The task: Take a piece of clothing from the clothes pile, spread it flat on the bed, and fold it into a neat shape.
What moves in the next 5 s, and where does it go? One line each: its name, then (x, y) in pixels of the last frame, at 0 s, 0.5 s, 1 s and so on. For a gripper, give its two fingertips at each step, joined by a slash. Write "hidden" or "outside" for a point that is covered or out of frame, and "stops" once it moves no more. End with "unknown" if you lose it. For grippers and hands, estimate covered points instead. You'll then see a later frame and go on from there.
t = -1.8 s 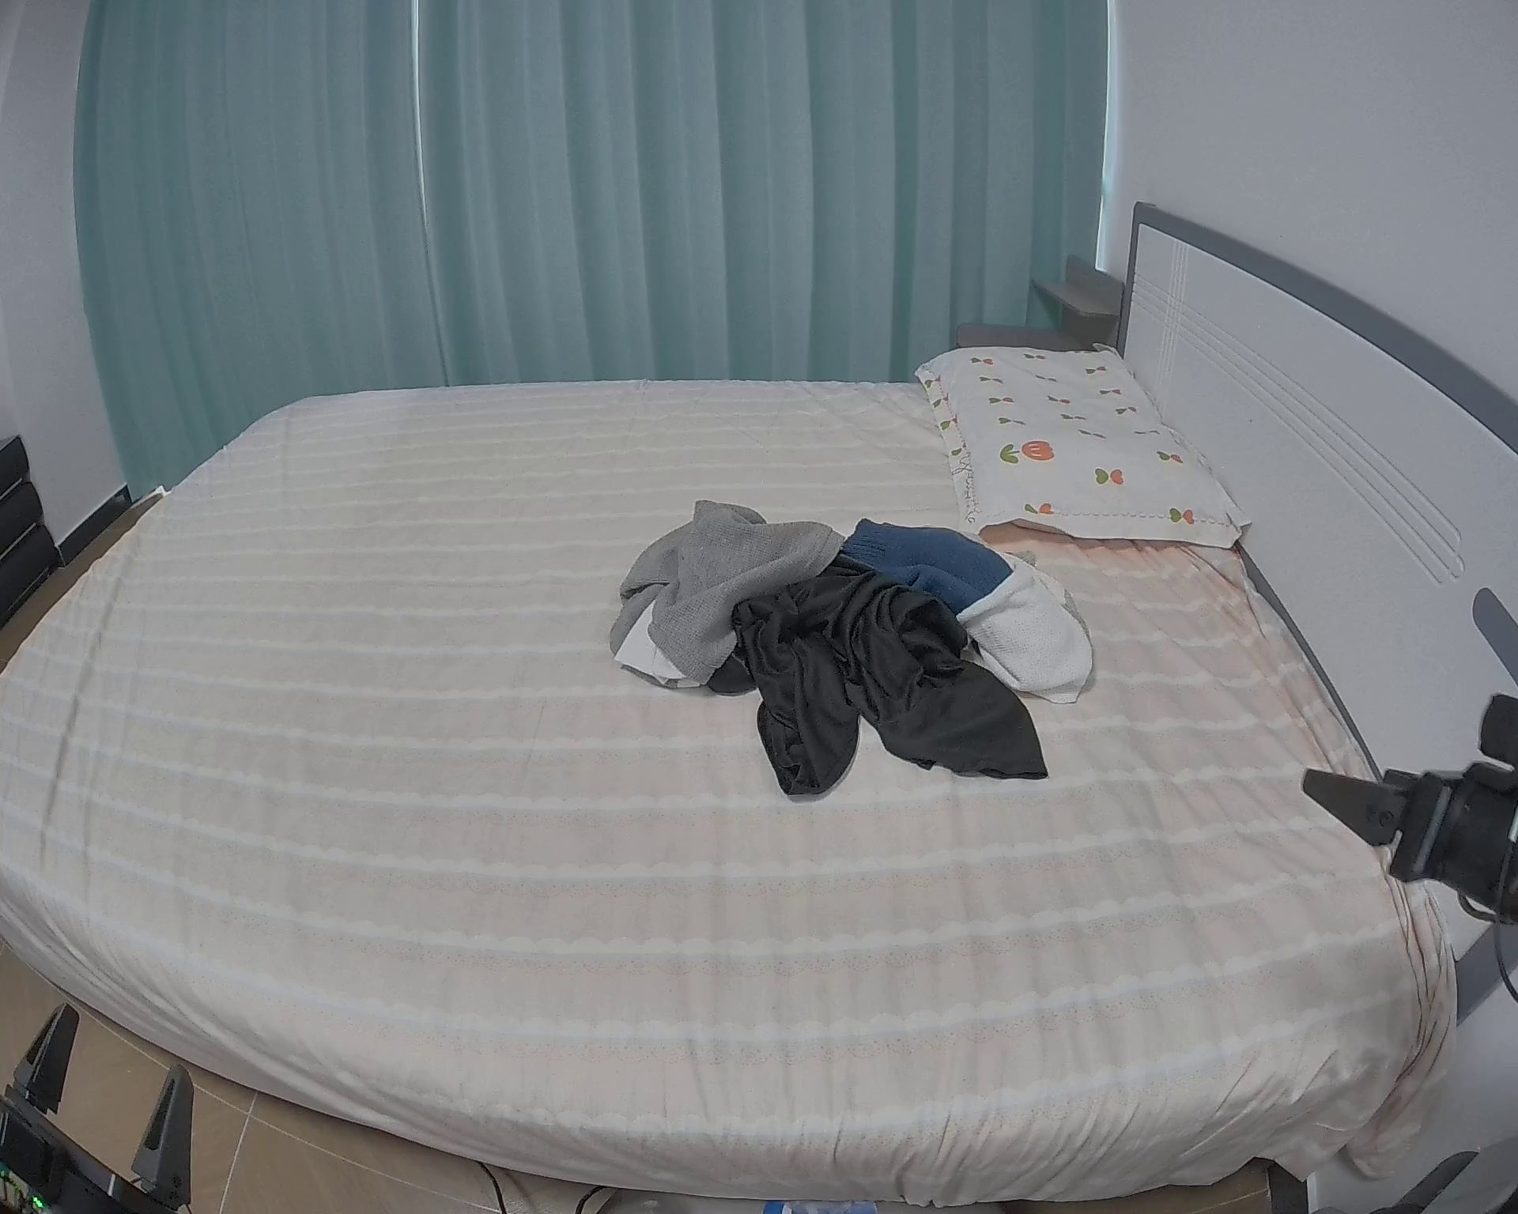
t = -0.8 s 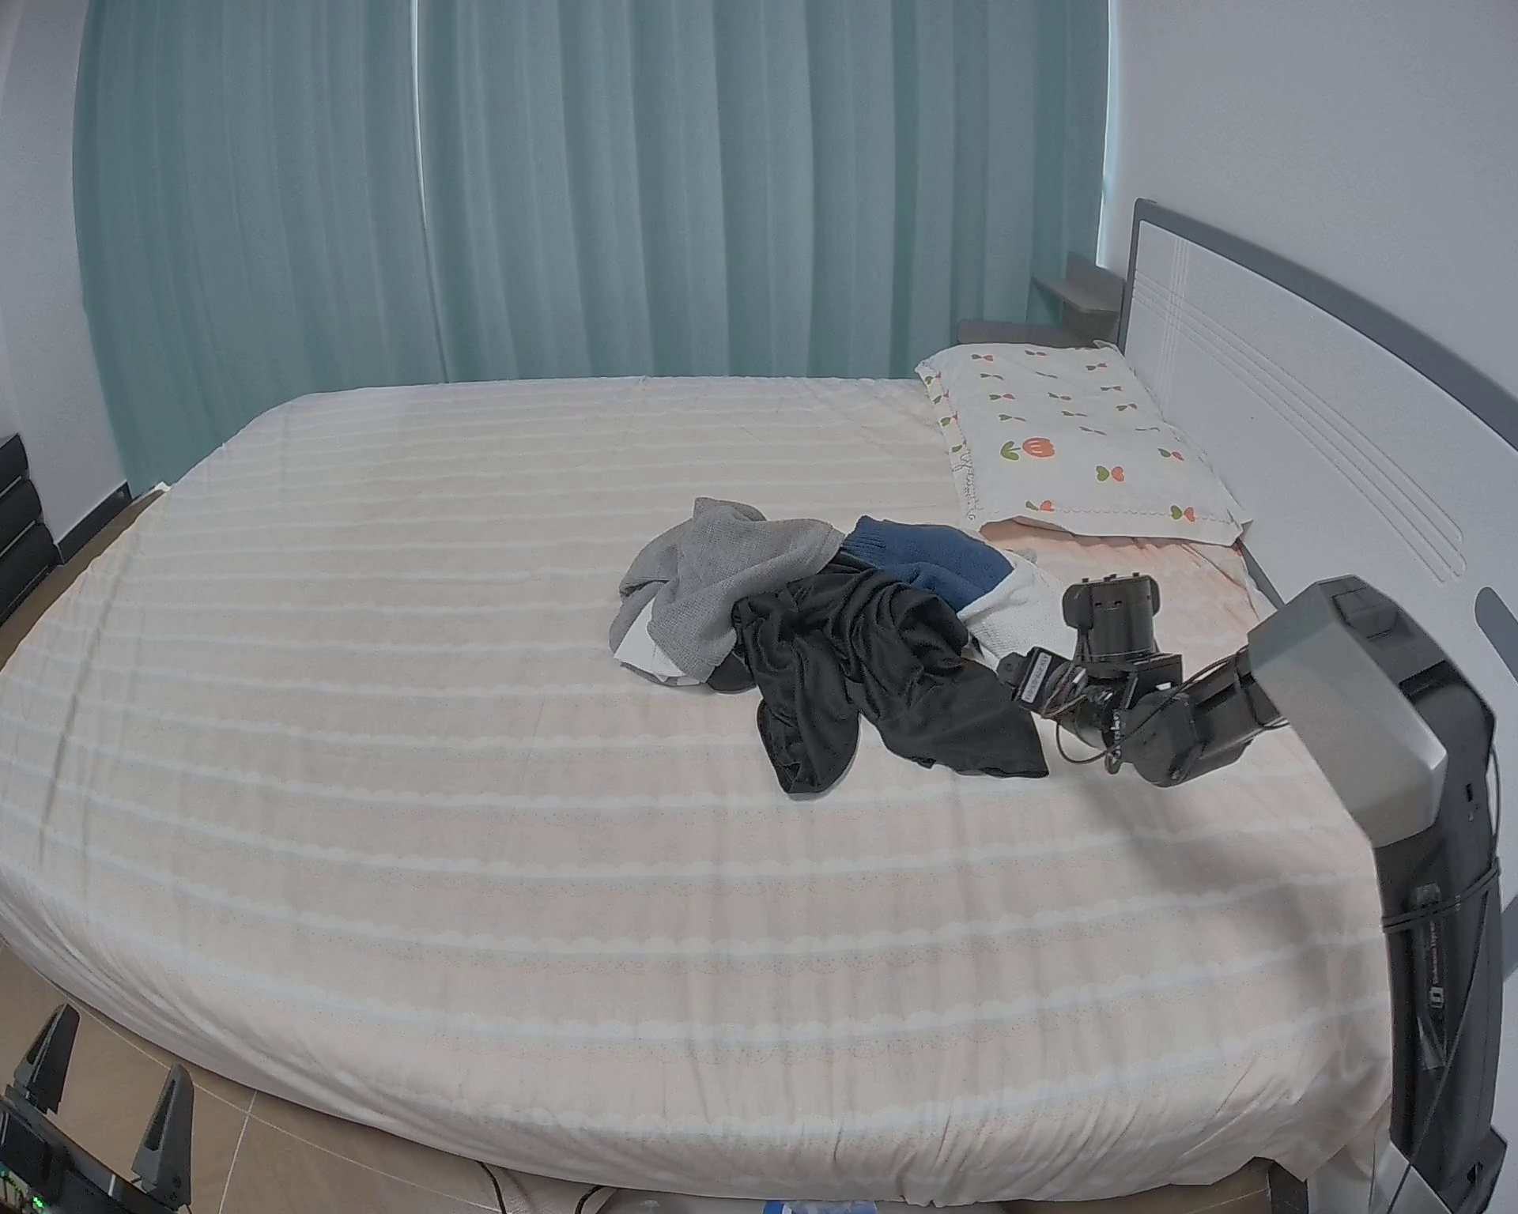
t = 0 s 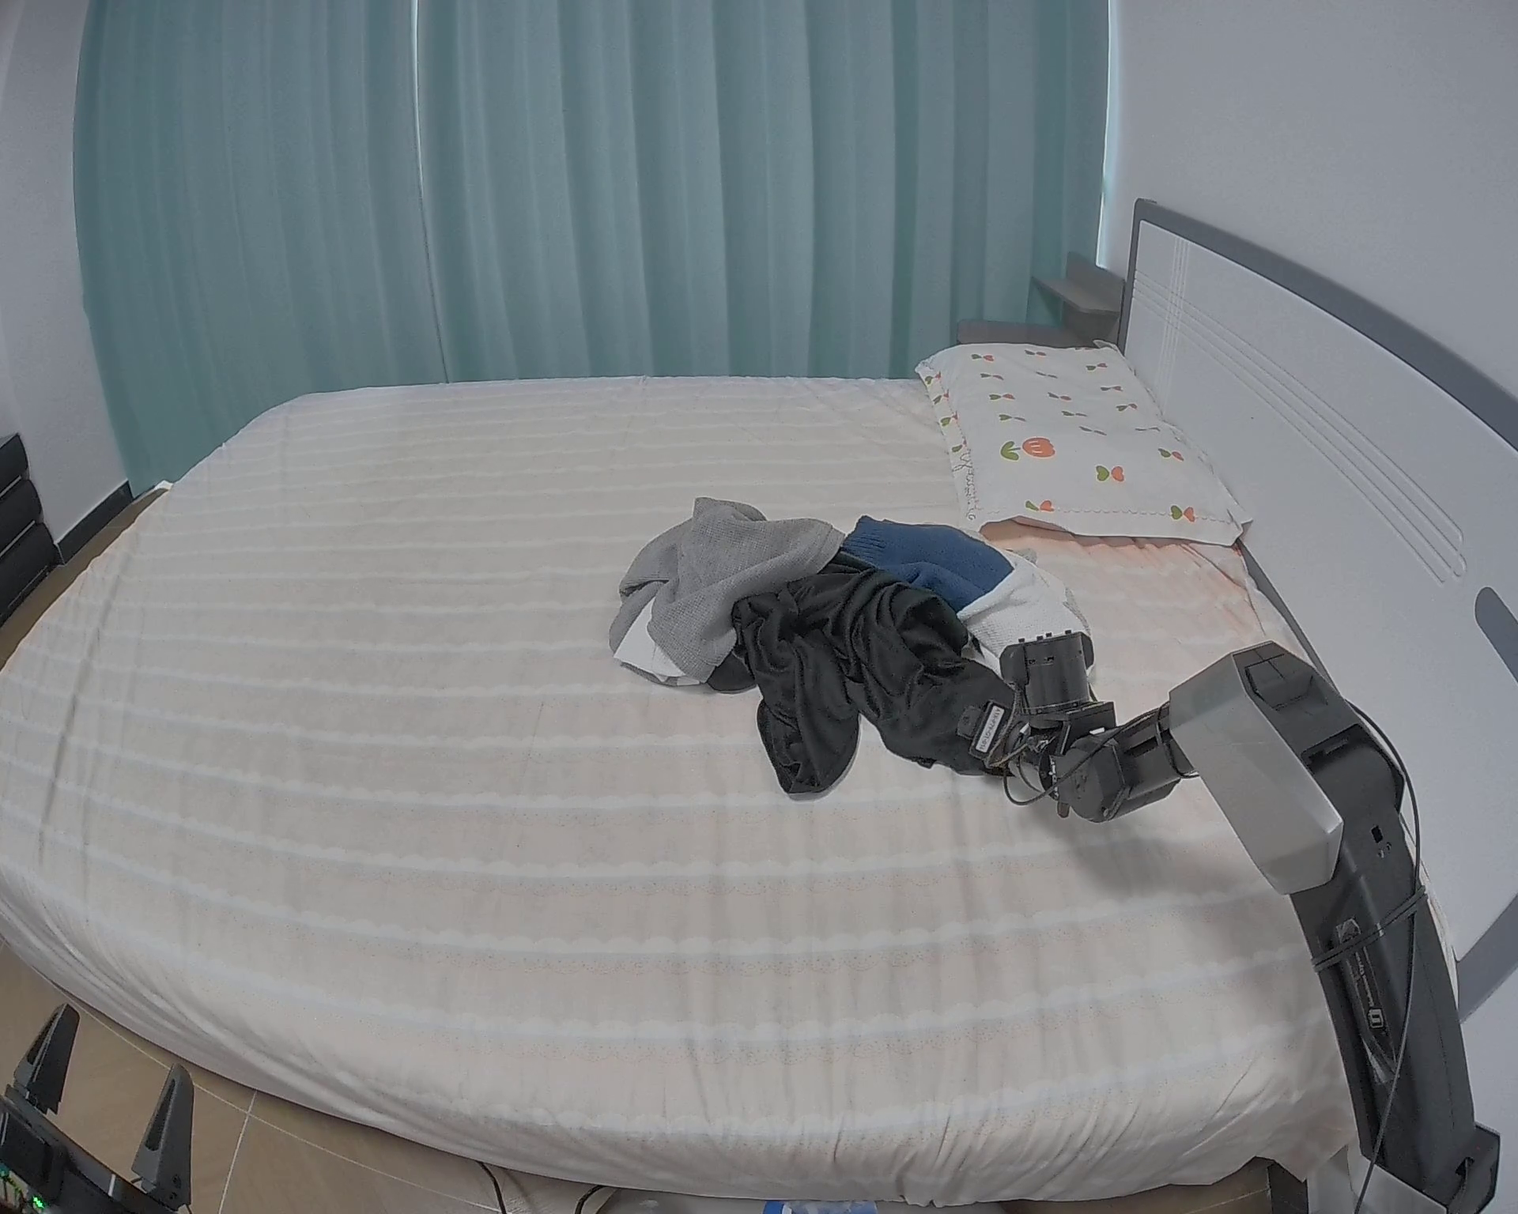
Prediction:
black T-shirt: (878, 671) (878, 671) (880, 673) (929, 729) (974, 778) (972, 791) (960, 791) (971, 759) (990, 717) (994, 709) (1007, 702)
robot's left gripper: (76, 1011)/(182, 1070) (76, 1011)/(182, 1070) (76, 1011)/(182, 1070) (76, 1011)/(182, 1070) (56, 992)/(155, 1049) (32, 823)/(120, 863) (268, 809)/(385, 862) (536, 806)/(669, 836) (712, 838)/(847, 863) (730, 841)/(859, 859) (728, 805)/(846, 808)
robot's right gripper: (971, 712)/(1051, 746) (1002, 744)/(1007, 747) (1019, 746)/(1025, 748) (1086, 707)/(1090, 710) (1202, 770)/(1201, 771) (1183, 768)/(1183, 771) (1146, 756)/(1147, 758) (1165, 687)/(1167, 690) (1124, 539)/(1126, 545) (1096, 475)/(1097, 481) (1113, 421)/(1114, 428)

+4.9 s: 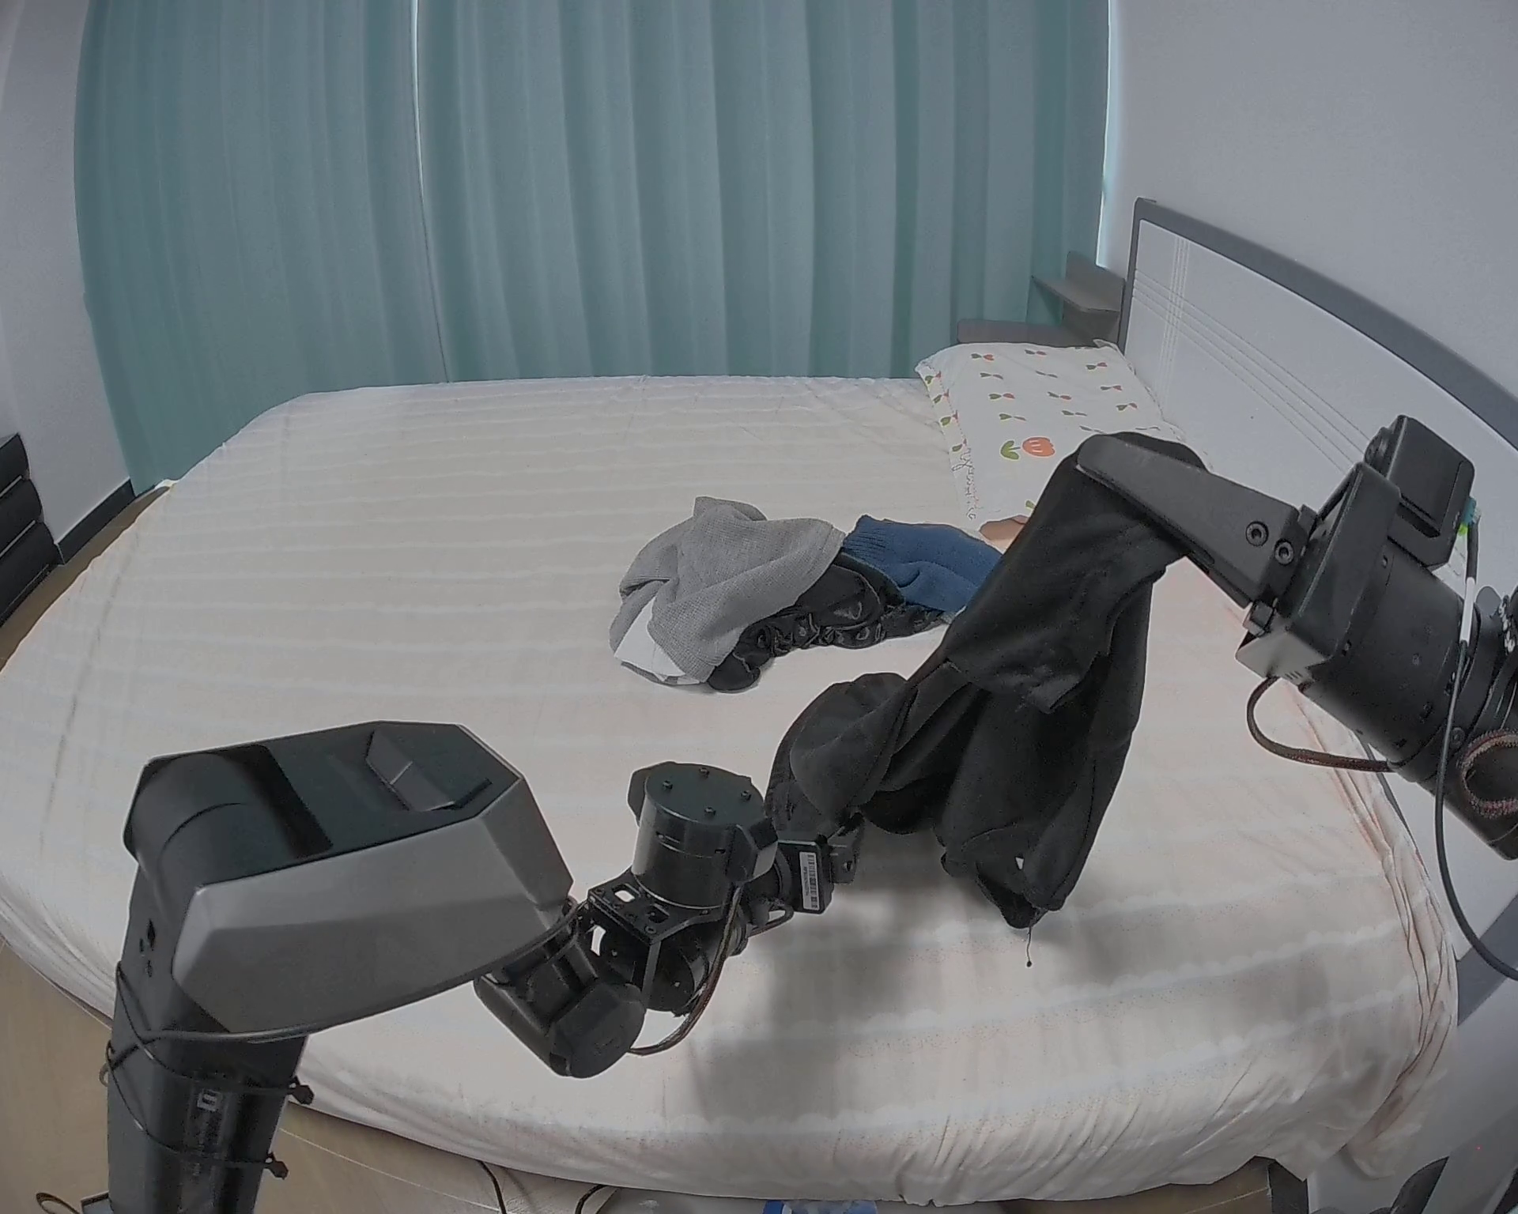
black T-shirt: (1006, 700) (1004, 711) (982, 721) (889, 711) (853, 799) (852, 834) (851, 825) (846, 805) (871, 794) (872, 780) (870, 779)
robot's left gripper: (726, 811)/(846, 818) (777, 804)/(790, 802) (700, 646)/(708, 643) (605, 463)/(613, 457) (611, 673)/(617, 667) (604, 744)/(611, 739) (594, 773)/(601, 769) (585, 758)/(592, 753) (559, 724)/(566, 719) (550, 708)/(556, 703) (546, 706)/(552, 700)
robot's right gripper: (1109, 424)/(1109, 431) (1136, 446)/(1137, 453) (1151, 426)/(1154, 432) (1183, 435)/(1186, 441) (1171, 625)/(1174, 629) (1162, 654)/(1165, 658) (1152, 661)/(1156, 665) (1142, 674)/(1146, 678) (1156, 628)/(1160, 633) (1157, 565)/(1160, 570) (1152, 574)/(1155, 579)

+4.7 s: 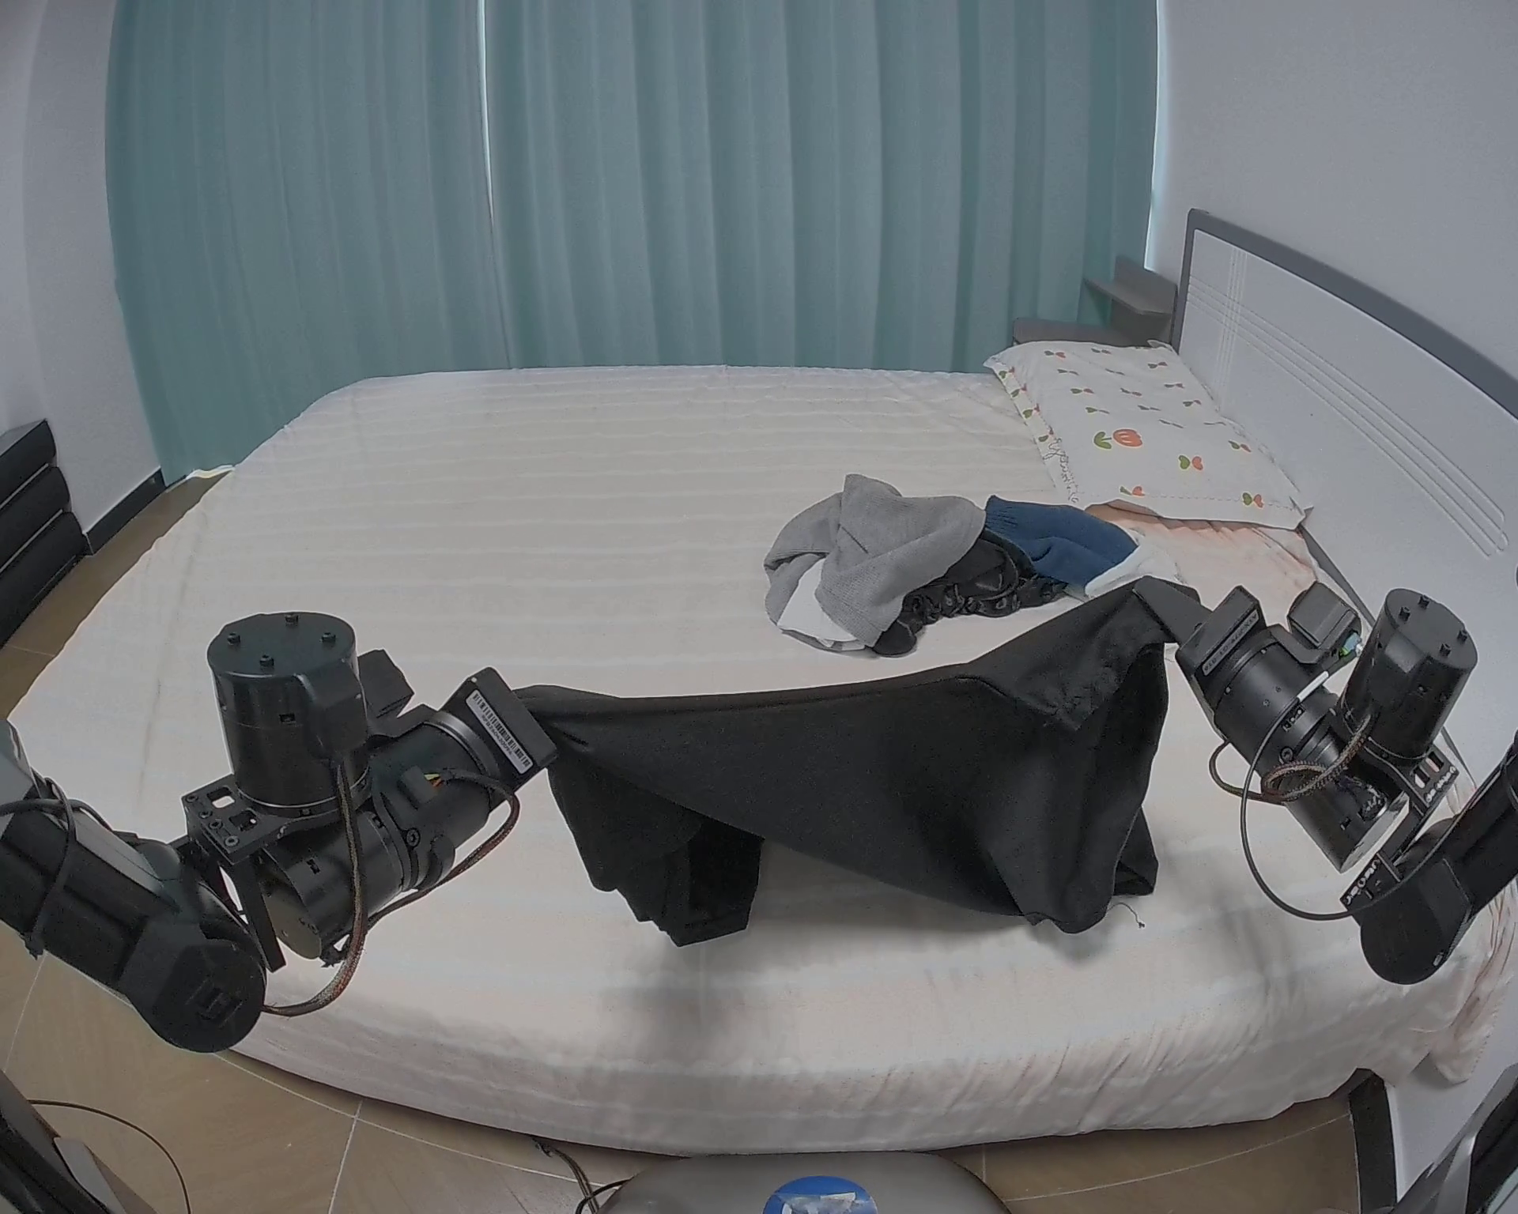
black T-shirt: (868, 780) (870, 778) (868, 780) (863, 782) (863, 782) (868, 775) (901, 685) (871, 617) (843, 656) (816, 766) (790, 854)
robot's left gripper: (550, 708)/(556, 703) (543, 703)/(549, 698) (532, 688)/(538, 682) (528, 683)/(534, 677) (530, 683)/(535, 677) (537, 685)/(543, 679) (512, 630)/(518, 624) (472, 415)/(479, 407) (547, 493)/(553, 486) (587, 585)/(592, 579) (616, 665)/(624, 655)
robot's right gripper: (1151, 574)/(1154, 580) (1156, 567)/(1159, 572) (1157, 560)/(1159, 565) (1153, 560)/(1155, 565) (1158, 552)/(1160, 558) (1168, 547)/(1170, 552) (1265, 375)/(1267, 382) (1335, 125)/(1338, 134) (1233, 242)/(1237, 249) (1143, 370)/(1146, 376) (1071, 530)/(1079, 538)

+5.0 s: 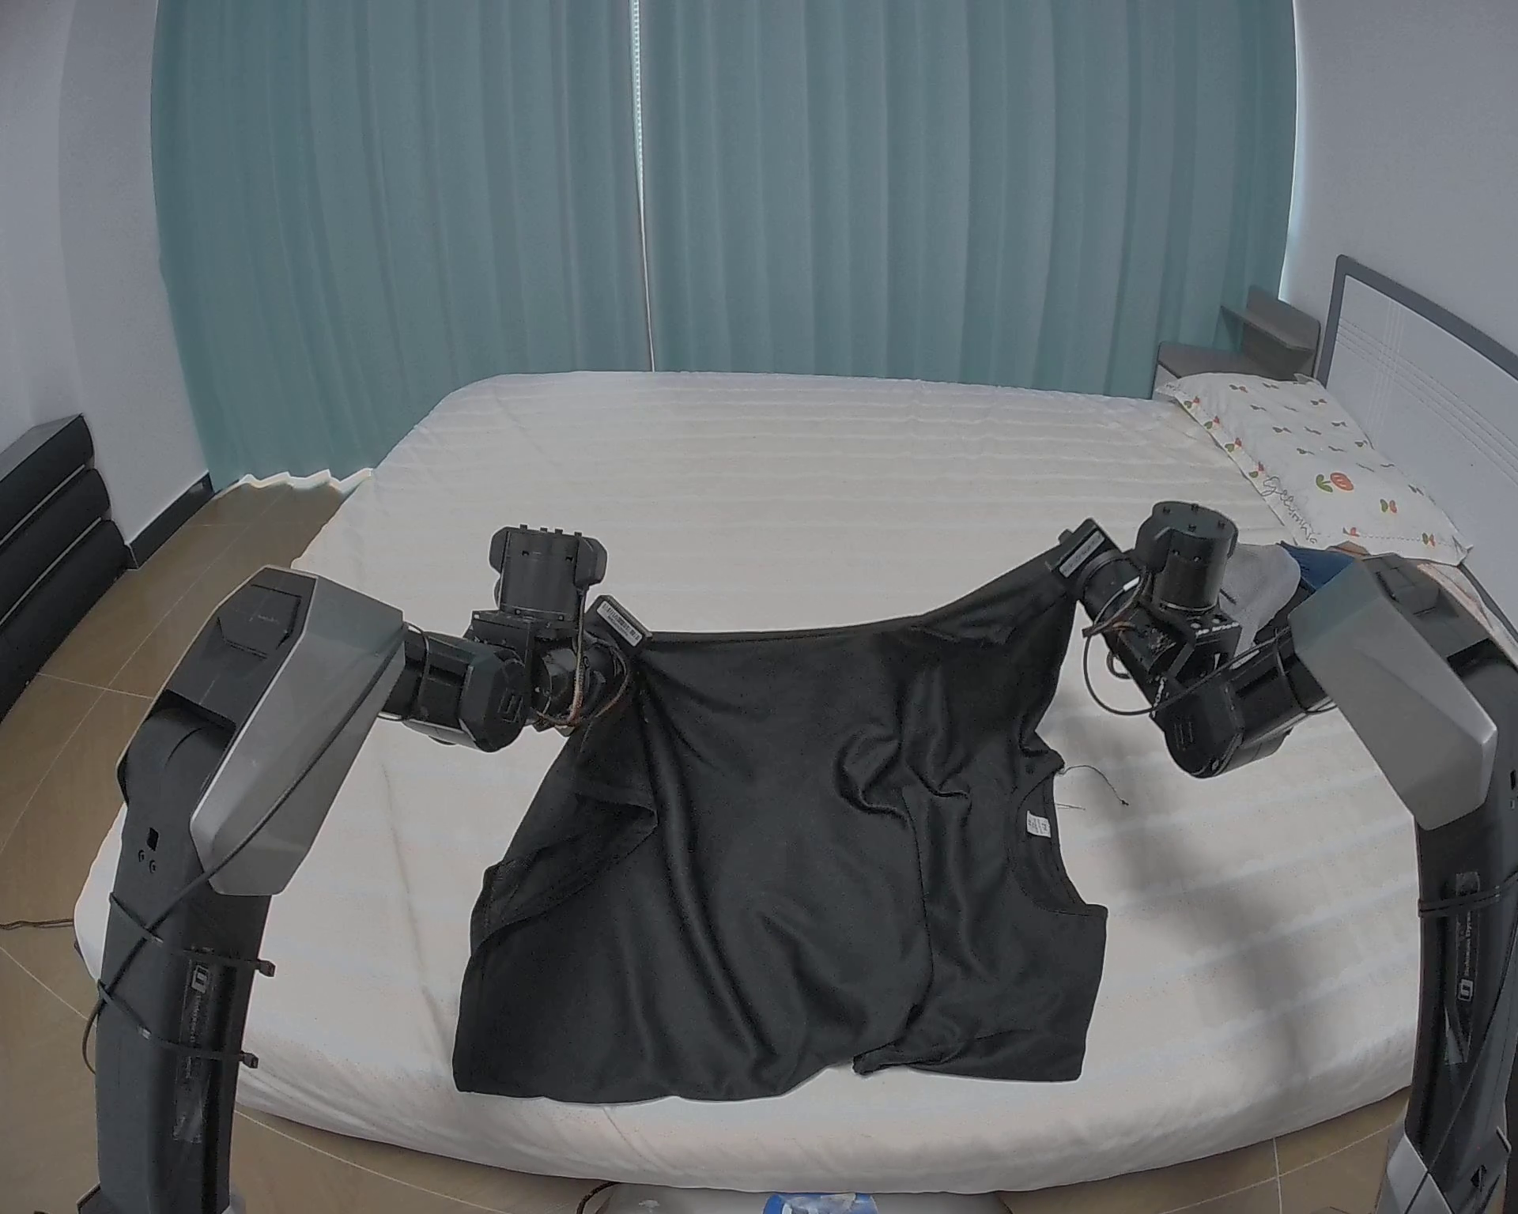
robot's left gripper: (616, 665)/(624, 655) (549, 743)/(615, 674) (529, 672)/(599, 610) (528, 699)/(605, 650) (509, 755)/(578, 697) (534, 753)/(601, 690) (567, 723)/(572, 719) (496, 598)/(499, 594) (454, 616)/(487, 564) (440, 704)/(490, 630) (435, 816)/(494, 737)
robot's right gripper: (1071, 530)/(1079, 538) (1028, 629)/(1096, 680) (1052, 699)/(1120, 751) (1060, 792)/(1121, 849) (1050, 828)/(1111, 885) (1042, 835)/(1103, 893) (1045, 831)/(1105, 890) (1049, 819)/(1107, 878) (1055, 818)/(1114, 878) (1058, 803)/(1118, 862) (1058, 807)/(1123, 864)

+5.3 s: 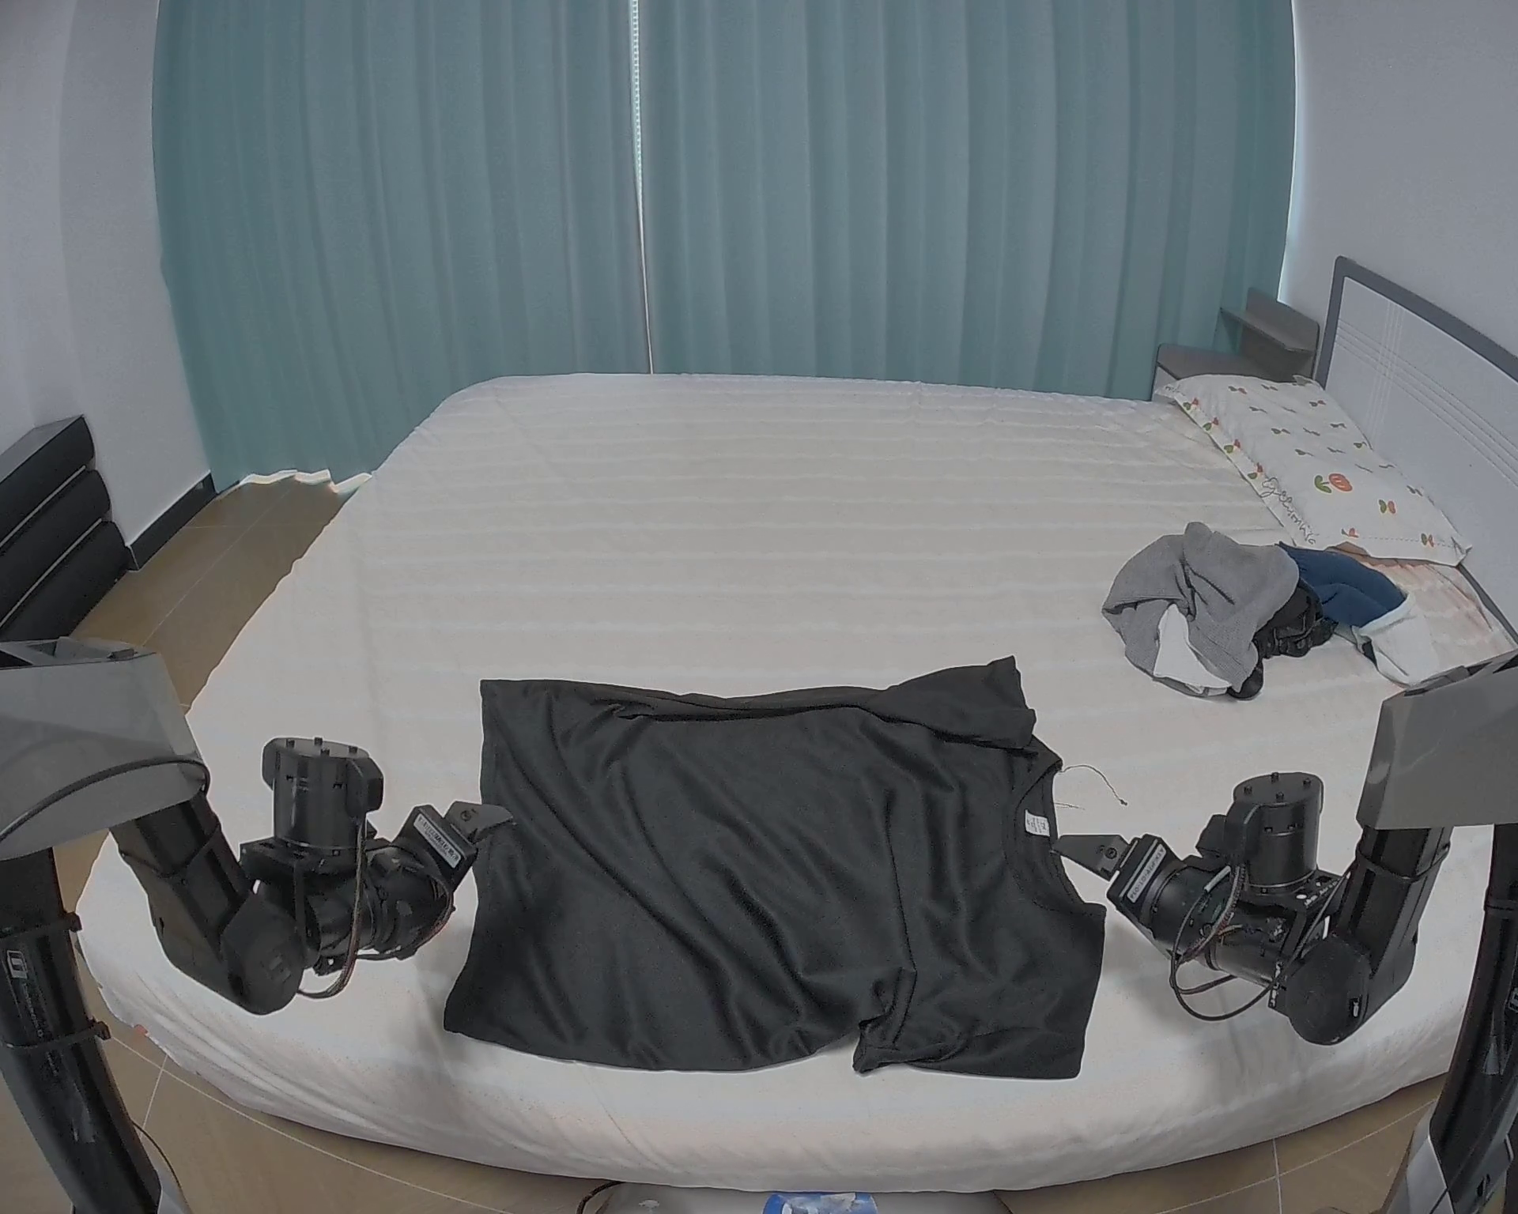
black T-shirt: (766, 870) (766, 847) (761, 841) (757, 835) (757, 835) (756, 833) (752, 827) (749, 824) (745, 815) (741, 802) (740, 799)
robot's left gripper: (446, 905)/(501, 822) (459, 954)/(513, 870) (461, 953)/(511, 865) (432, 989)/(504, 924) (437, 980)/(512, 919) (456, 950)/(462, 946) (379, 895)/(383, 891) (366, 873)/(370, 869) (374, 845)/(377, 840) stops
robot's right gripper: (1063, 835)/(1122, 895) (1070, 866)/(1125, 927) (1069, 868)/(1123, 930) (1066, 872)/(1121, 932) (1057, 885)/(1114, 943) (1055, 883)/(1112, 941) (1037, 865)/(1099, 915) (1042, 858)/(1065, 873) (1037, 769)/(1040, 771) (1021, 709)/(1026, 713) (992, 741)/(1053, 788)

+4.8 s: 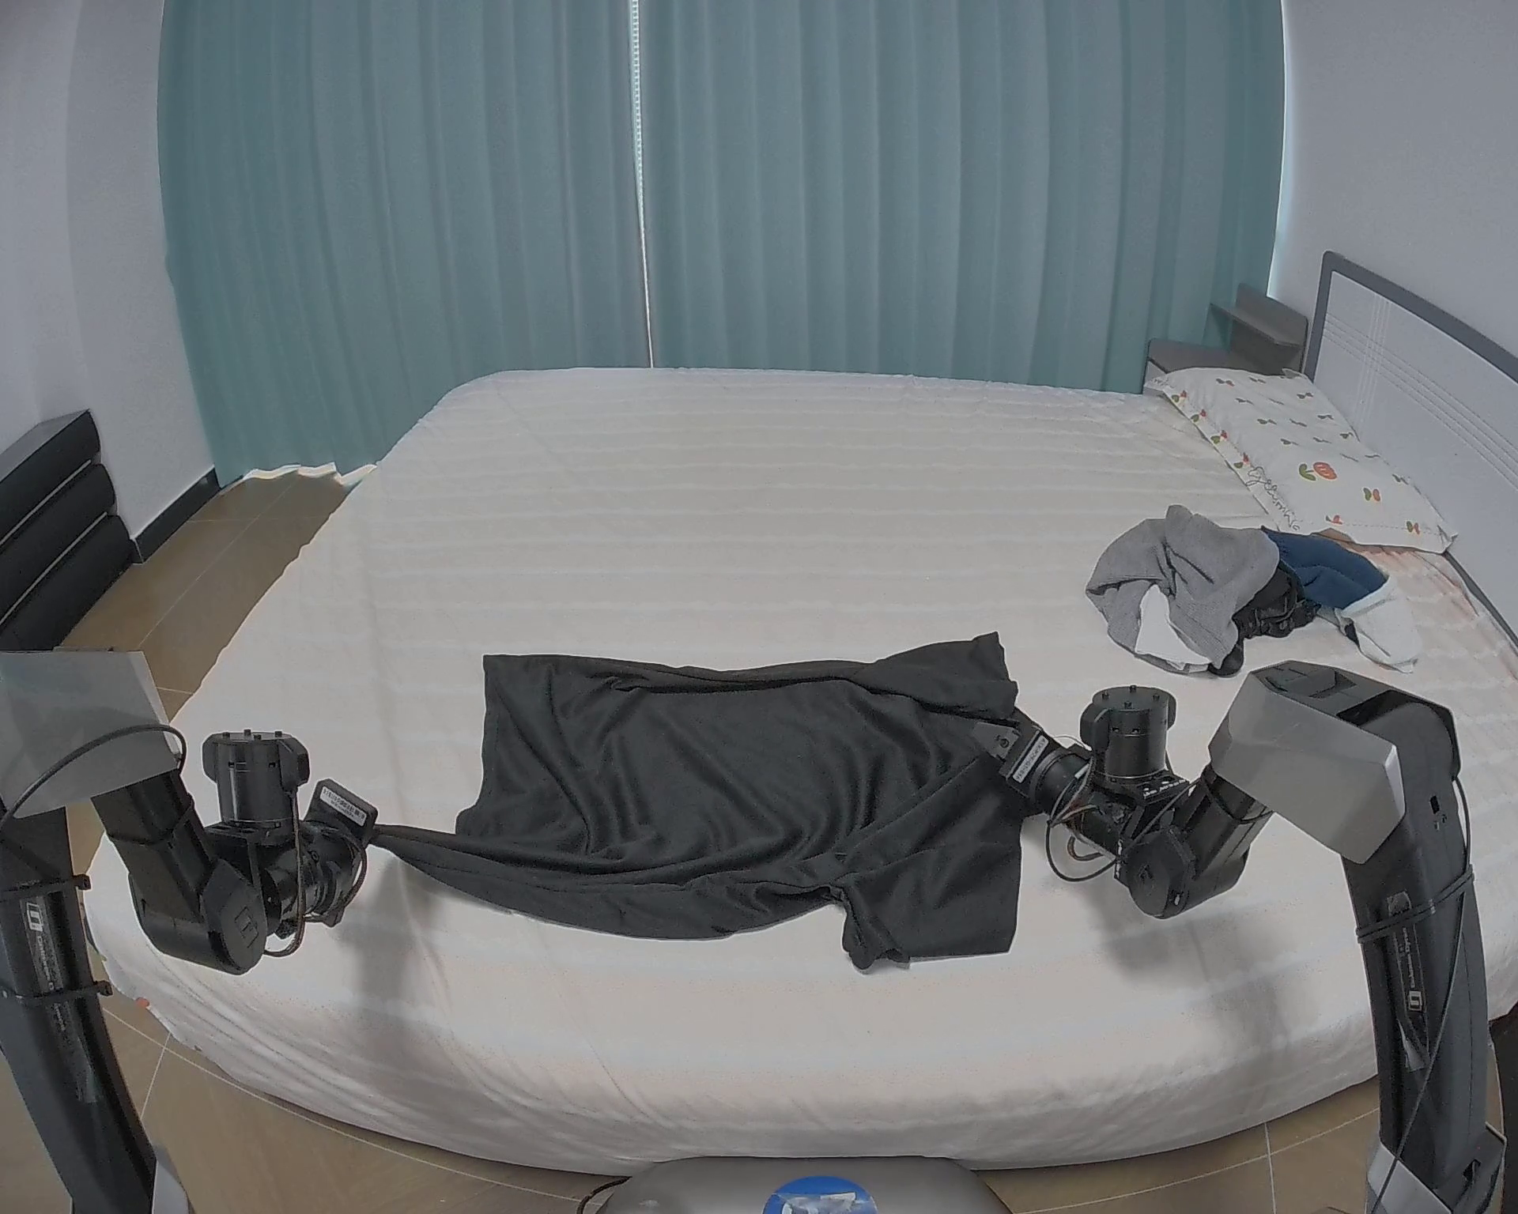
black T-shirt: (740, 799) (740, 799) (740, 799) (740, 799) (751, 821) (766, 848) (767, 876) (764, 890) stops
robot's left gripper: (367, 836)/(369, 831) (370, 847)/(372, 842) (372, 852)/(374, 847) (372, 853)/(374, 848) (385, 880)/(388, 876) (392, 959)/(397, 957) (374, 1029)/(379, 1029) (378, 1056)/(384, 1056) (336, 1037)/(429, 1036) (366, 994)/(449, 955) (372, 938)/(438, 878)
robot's right gripper: (986, 719)/(1045, 764) (1005, 789)/(1067, 835) (956, 861)/(1026, 896) (985, 896)/(992, 899) (1067, 920)/(1071, 922) (1143, 999)/(1146, 1000) (1151, 1060)/(1155, 1061) (1144, 1078)/(1151, 1078) (1111, 996)/(1184, 1014) (1101, 952)/(1169, 980) (1131, 890)/(1179, 949)

